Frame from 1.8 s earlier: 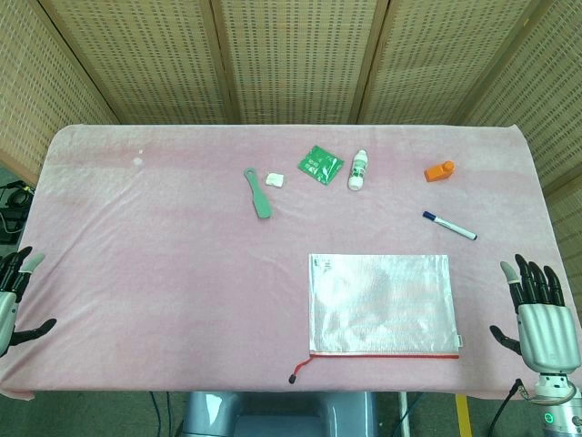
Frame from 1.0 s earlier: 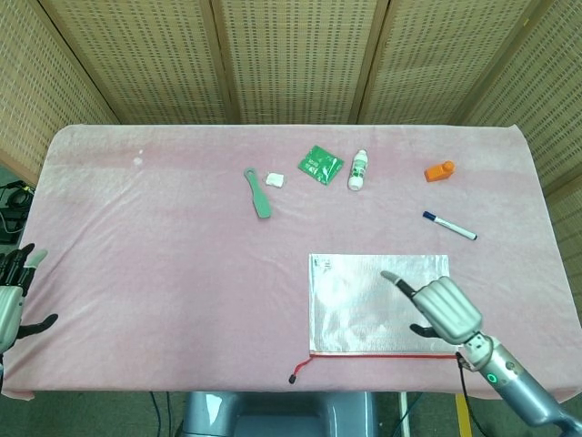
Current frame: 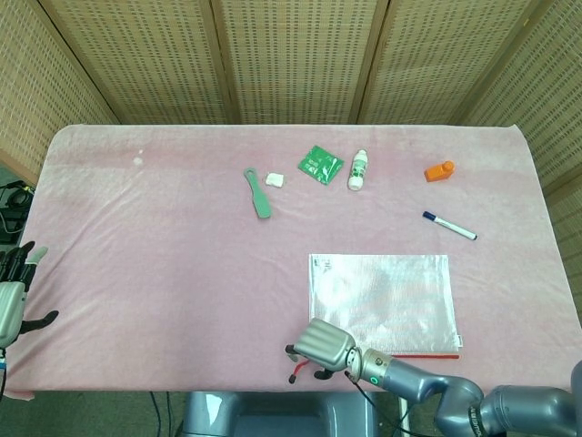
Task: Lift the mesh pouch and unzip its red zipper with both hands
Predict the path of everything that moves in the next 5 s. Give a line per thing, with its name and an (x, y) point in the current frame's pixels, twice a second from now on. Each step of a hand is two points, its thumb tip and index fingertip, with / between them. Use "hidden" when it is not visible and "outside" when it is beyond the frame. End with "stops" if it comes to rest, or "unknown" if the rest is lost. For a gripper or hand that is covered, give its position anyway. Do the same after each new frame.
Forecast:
mesh pouch with red zipper: (382, 306) (382, 306) (382, 306) (382, 306) (377, 305) (366, 297) (338, 287) (320, 284) stops
left robot hand: (58, 312)/(47, 248) (59, 312)/(48, 248) (58, 312)/(47, 247) (57, 311)/(46, 246) (56, 311)/(44, 245) (55, 310)/(43, 245) (55, 311)/(43, 245) (70, 305)/(59, 240) (161, 272)/(165, 223) (221, 268)/(229, 228) (246, 276)/(253, 241)
right robot hand: (315, 374)/(296, 360) (308, 376)/(291, 363) (302, 375)/(289, 366) (298, 371)/(292, 367) (292, 363)/(289, 360) (280, 326)/(278, 321) (258, 288)/(258, 282) (246, 278)/(246, 272) (254, 278)/(252, 272) (256, 268)/(256, 263) (260, 261)/(260, 255)

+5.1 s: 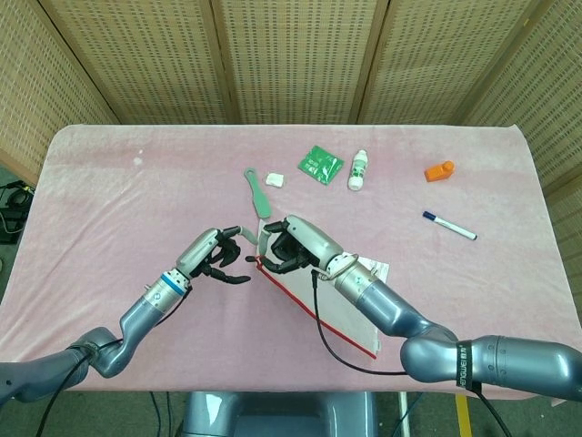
mesh pouch with red zipper: (322, 283) (322, 283) (323, 282) (323, 280) (309, 262) (294, 238) (270, 226) (258, 221) (248, 217) (244, 217) (246, 223)
left robot hand: (250, 278)/(256, 243) (260, 285)/(259, 246) (263, 275)/(260, 251) (261, 266)/(259, 253) (254, 256)/(257, 246) (251, 254)/(256, 243) (247, 249)/(248, 241) (241, 235)/(241, 228) (220, 214)/(221, 205) (204, 203)/(204, 194) (202, 202)/(203, 194)
right robot hand: (261, 259)/(261, 254) (262, 258)/(262, 253) (264, 256)/(263, 251) (265, 259)/(265, 253) (273, 275)/(273, 268) (276, 280)/(276, 274) (285, 280)/(285, 274) (294, 282)/(294, 276) (322, 285)/(322, 279) (340, 288)/(340, 282) (344, 288)/(344, 282)

